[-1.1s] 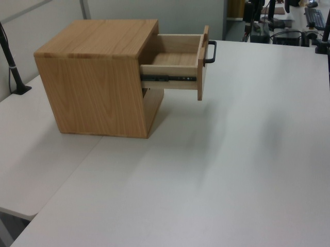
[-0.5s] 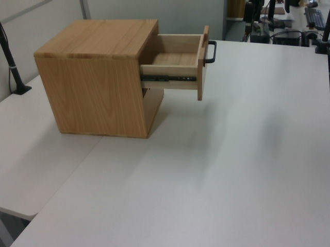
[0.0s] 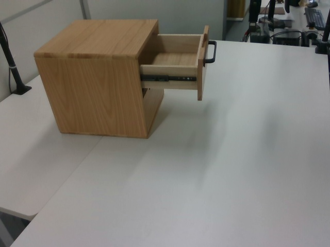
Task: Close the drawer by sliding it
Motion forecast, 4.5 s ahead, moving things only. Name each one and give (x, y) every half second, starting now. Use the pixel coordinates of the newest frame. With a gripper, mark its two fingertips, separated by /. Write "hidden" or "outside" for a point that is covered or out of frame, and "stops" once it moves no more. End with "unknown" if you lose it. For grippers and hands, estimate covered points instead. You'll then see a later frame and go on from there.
wooden drawer with black handle: (171, 62) (171, 62) (170, 62) (161, 61) (144, 61) (127, 60) (116, 60) stops
gripper: (255, 21)/(252, 32) (245, 33)/(243, 43) (223, 52)/(223, 52) (210, 60)/(210, 60) (191, 58)/(191, 58) (172, 57)/(172, 57) (162, 55)/(162, 55) (173, 48)/(173, 48) (226, 38)/(225, 38) (252, 35)/(248, 40)

